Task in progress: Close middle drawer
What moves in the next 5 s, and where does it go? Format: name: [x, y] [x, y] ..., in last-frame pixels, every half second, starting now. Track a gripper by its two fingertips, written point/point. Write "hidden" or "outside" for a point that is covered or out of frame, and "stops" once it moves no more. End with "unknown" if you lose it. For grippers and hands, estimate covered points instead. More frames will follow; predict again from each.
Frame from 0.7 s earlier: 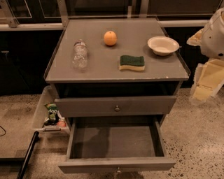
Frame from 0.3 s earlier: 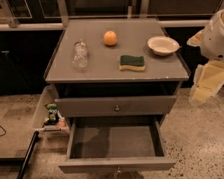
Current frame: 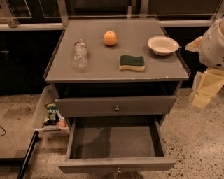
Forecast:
robot gripper: [185, 48]/[194, 109] [180, 66]/[188, 118] [177, 88]/[183, 115] [174, 109]/[177, 114] [171, 123]/[173, 128] [167, 135]/[169, 140] [164, 144]/[166, 148] [160, 152]/[162, 155] [155, 159]/[157, 163] [150, 166]/[152, 170] [146, 169]/[148, 173]

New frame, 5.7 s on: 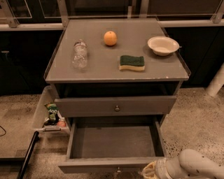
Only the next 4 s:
grey wooden drawer with knob: [117, 145] [117, 145] [117, 145] [117, 144] [116, 140] [116, 134] [115, 131] [115, 127] [115, 126]
robot gripper: [141, 173]/[144, 177] [141, 171]/[143, 175] [140, 169]/[142, 173] [141, 166]/[144, 178] [140, 157]/[144, 174] [140, 145]/[143, 165] [139, 140]/[140, 146] [140, 138]/[141, 141] [140, 137]/[141, 140]

